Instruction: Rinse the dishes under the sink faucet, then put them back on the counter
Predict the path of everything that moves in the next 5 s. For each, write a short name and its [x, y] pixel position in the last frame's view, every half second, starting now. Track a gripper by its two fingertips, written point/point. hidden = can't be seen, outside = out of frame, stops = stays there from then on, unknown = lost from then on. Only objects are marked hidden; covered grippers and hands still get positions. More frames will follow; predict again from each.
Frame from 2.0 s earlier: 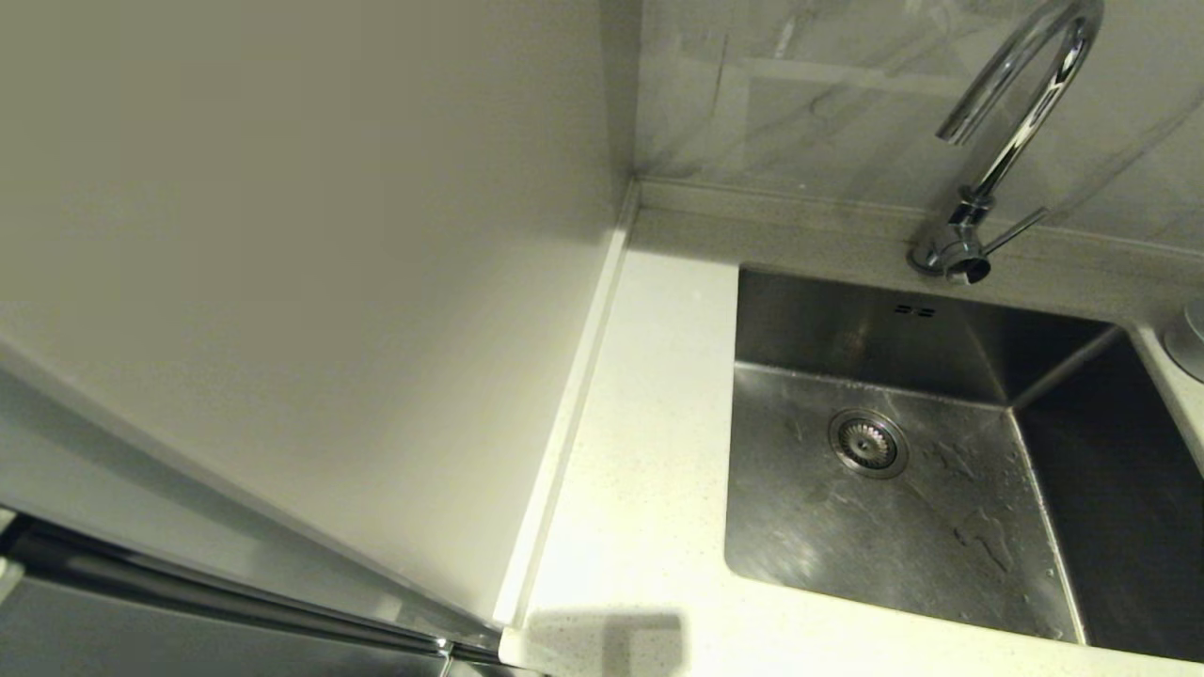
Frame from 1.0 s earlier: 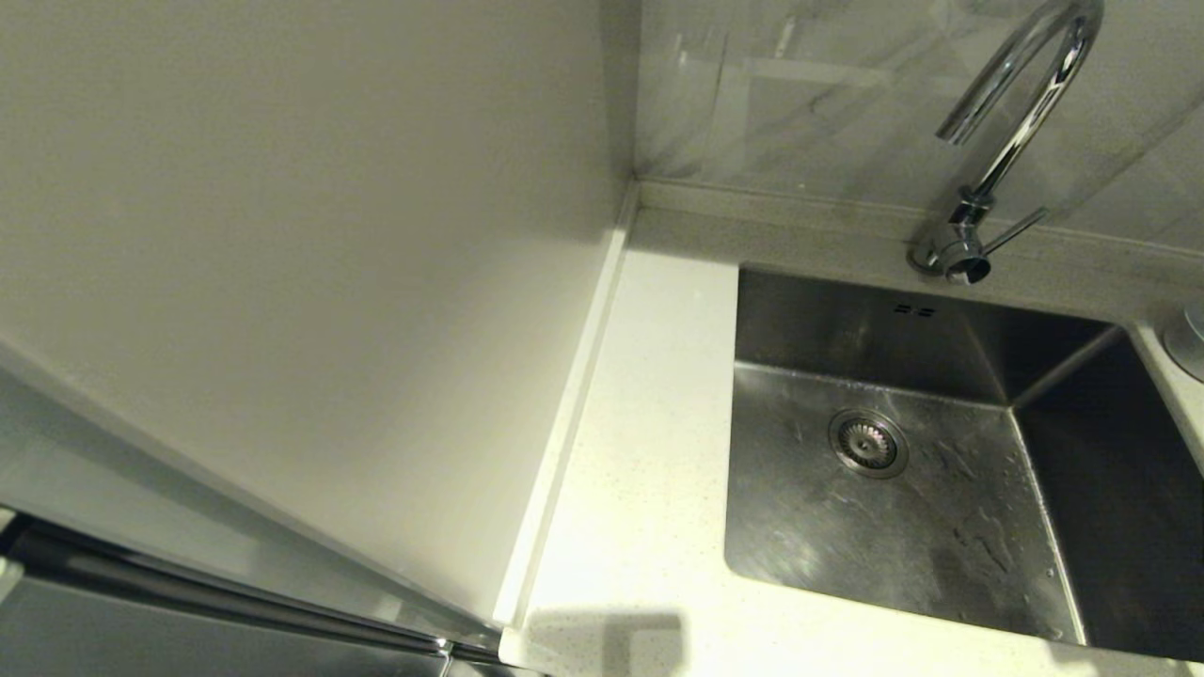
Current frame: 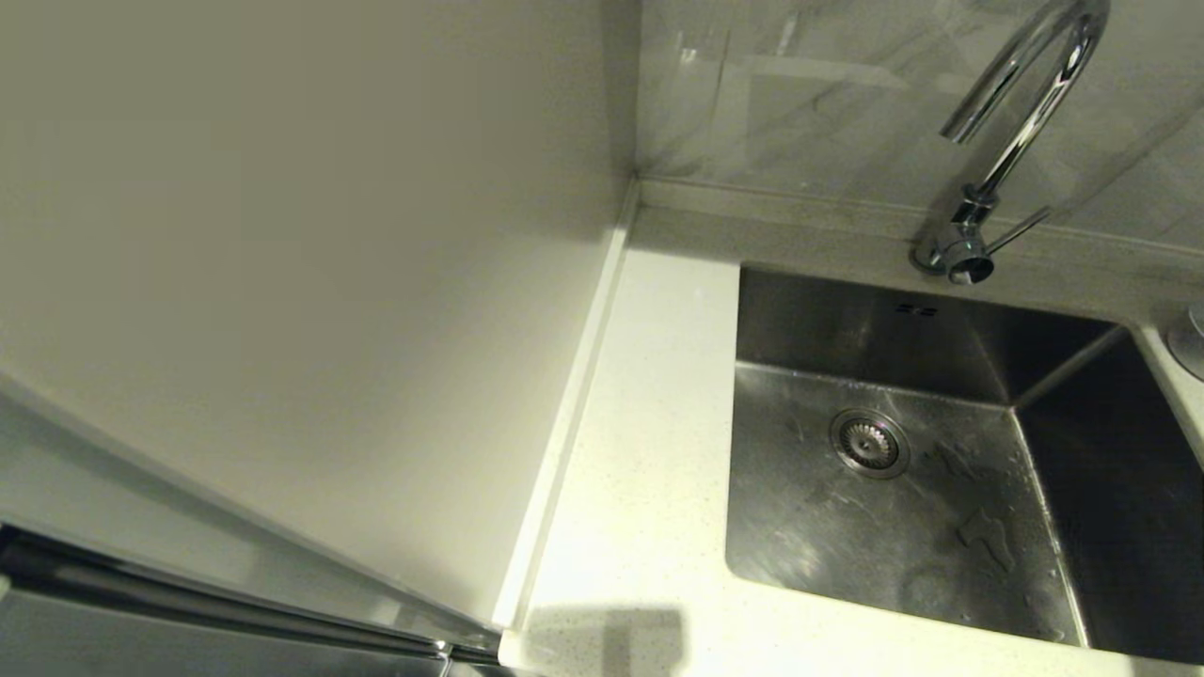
light blue bowl: [1200, 342] [1200, 342] [1200, 342] [1200, 342] [1200, 342] [1201, 343] [1202, 344] hidden [1193, 360] [1123, 392] [1077, 381]
robot's right gripper: outside outside outside outside [1186, 323]/outside [1156, 323]/outside [1186, 331]/outside outside [1189, 355]/[1191, 355] [1078, 393]/[1081, 392] [1034, 387]/[1036, 385]

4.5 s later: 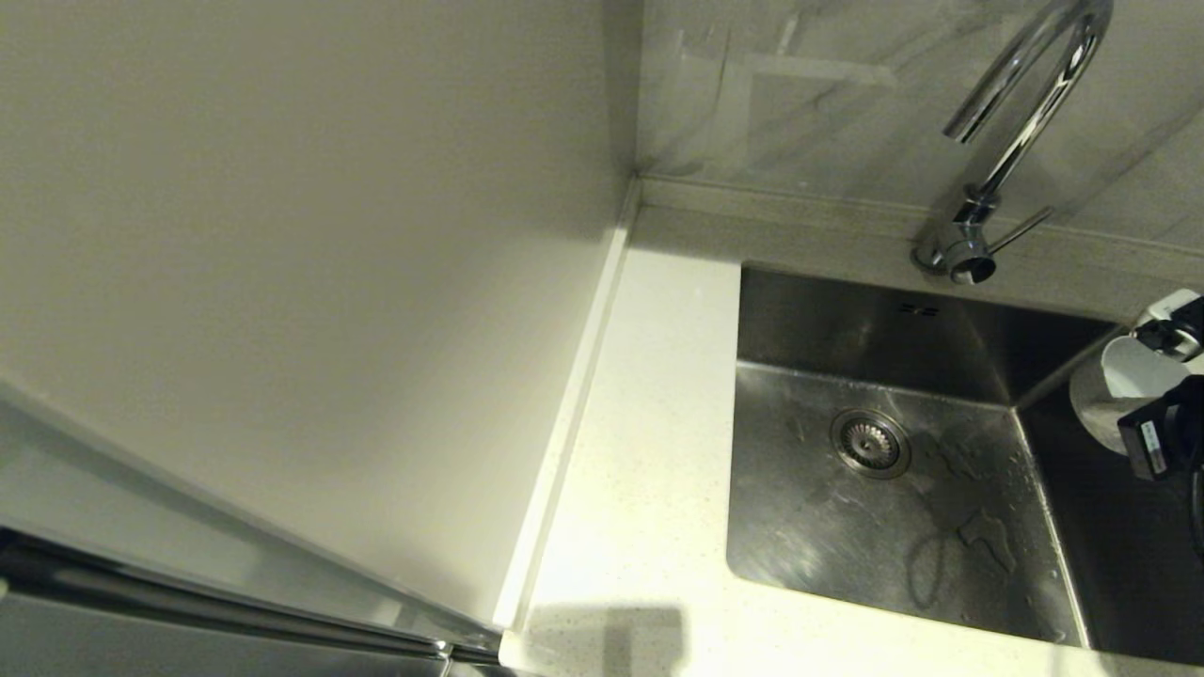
light blue bowl: [1127, 393] [1077, 379] [1067, 401] [1029, 422] [1015, 432] [1005, 431] [1003, 419] [1006, 433] stops
robot's right gripper: [1085, 395]/[1087, 394] [1035, 383]/[1036, 382] [1018, 427]/[1020, 426] [989, 446]/[990, 445] [954, 430]/[956, 429] [944, 420]/[946, 419] [950, 402]/[952, 402] [954, 406]/[981, 403] [962, 396]/[1021, 392] [1095, 386]/outside outside

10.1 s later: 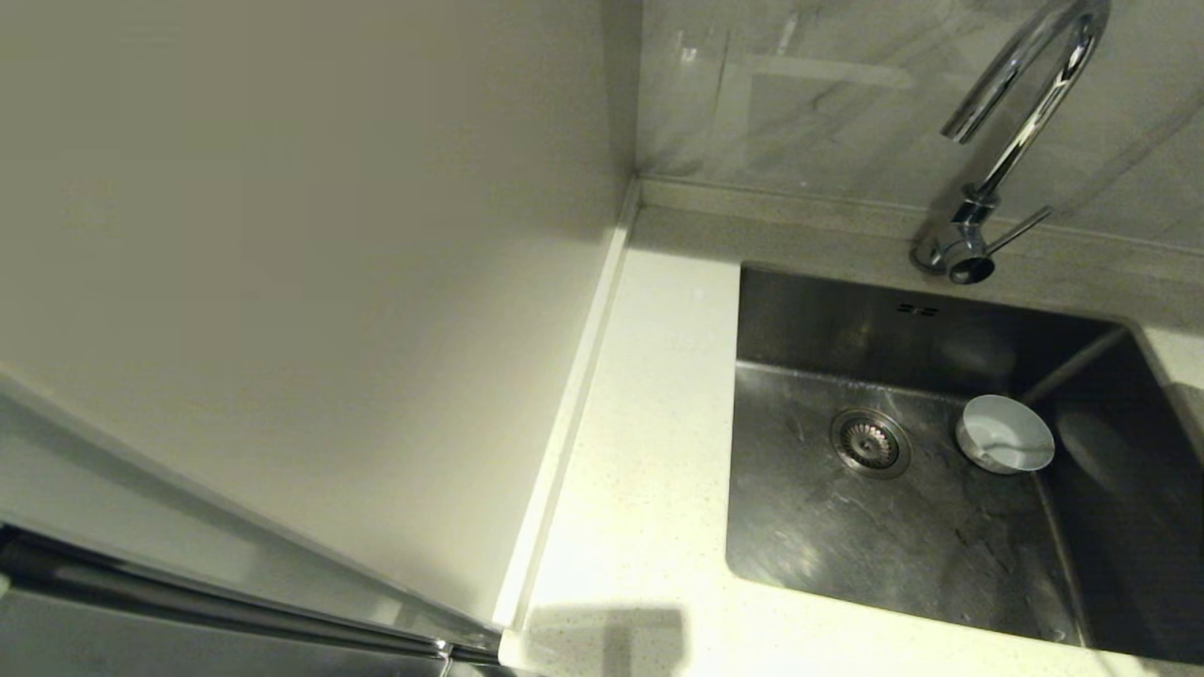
yellow bowl: hidden hidden hidden hidden hidden [1202, 525] [1175, 547] [1108, 525] [1077, 529] [1052, 518] [1029, 524]
robot's right gripper: outside outside outside outside outside outside [1151, 554]/[1154, 554] [1056, 513]/[1059, 513] [1026, 519]/[1028, 518] [1003, 505]/[1005, 504] [983, 501]/[1029, 497]

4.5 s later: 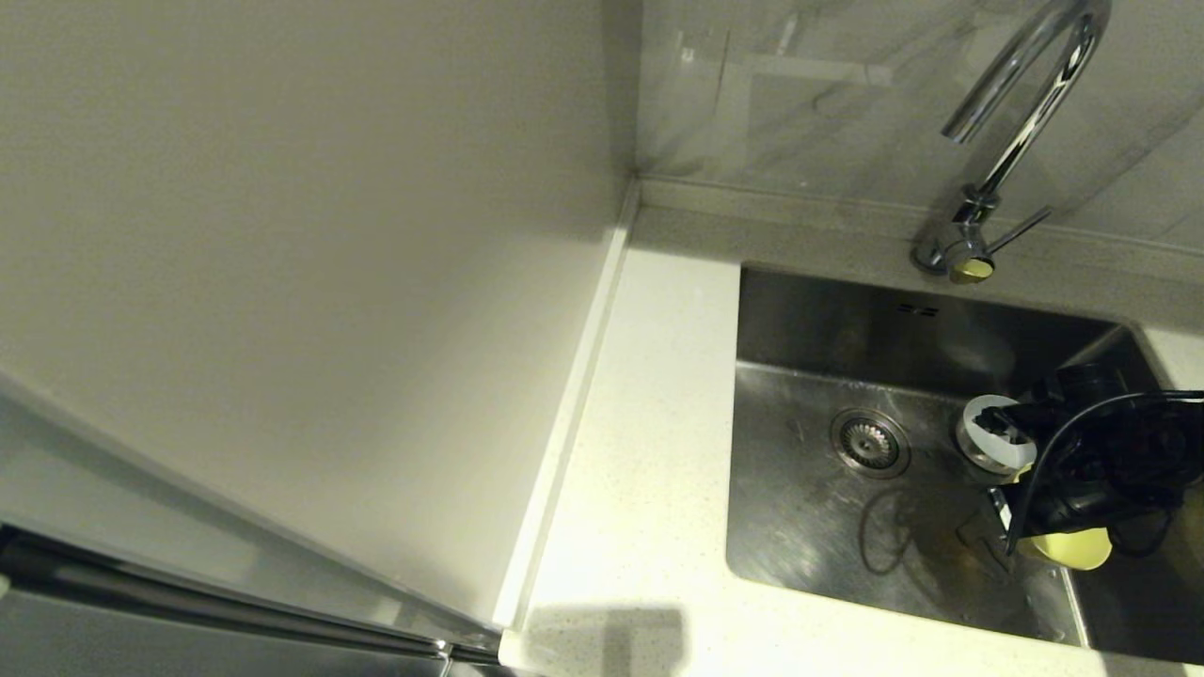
yellow bowl: [1053, 517] [1031, 523] [1008, 530] stops
robot's right gripper: [1004, 504]/[1006, 504] [984, 502]/[1027, 498] [1011, 447]/[1086, 443] outside outside outside outside outside outside outside outside

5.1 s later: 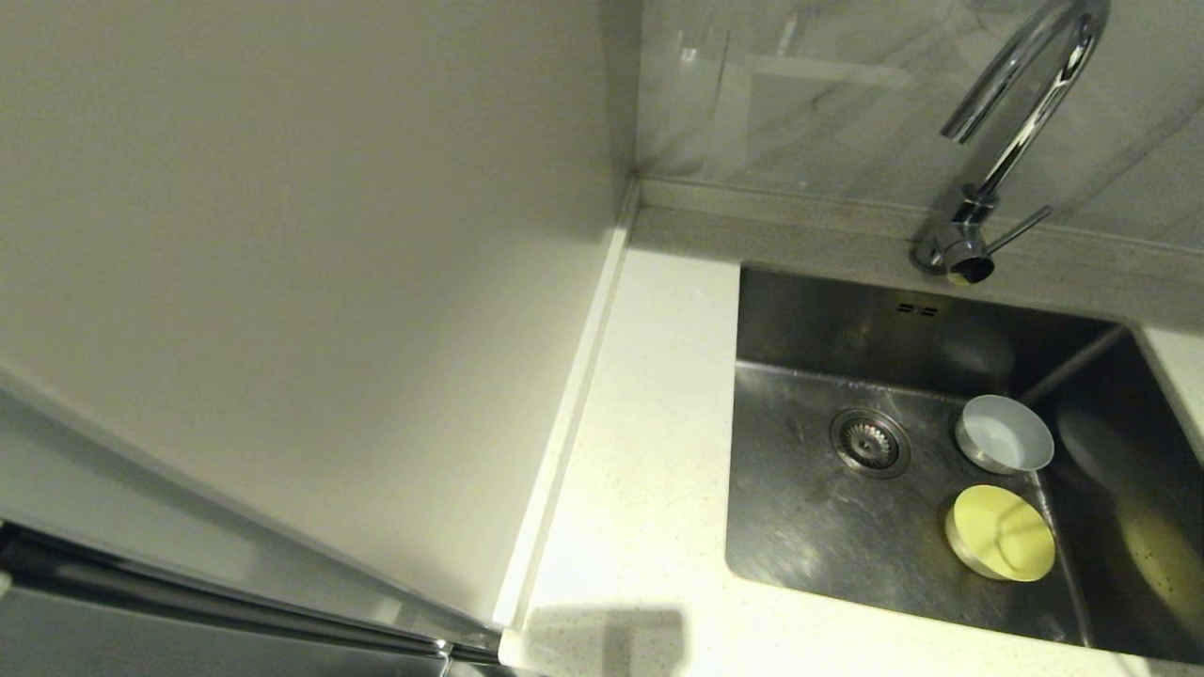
pink bowl: hidden hidden [1045, 460] [984, 458] [922, 455] [871, 453] [864, 451] [857, 449] [859, 447] [875, 444] [869, 444]
robot's right gripper: outside [1195, 555]/[1199, 555] [979, 455]/[982, 454] [906, 407]/[908, 404] [868, 434]/[869, 432] [838, 484]/[839, 482] [819, 490]/[821, 488] [824, 464]/[826, 462] [838, 442]/[840, 441] [845, 441]/[846, 440] [838, 448]/[864, 436]

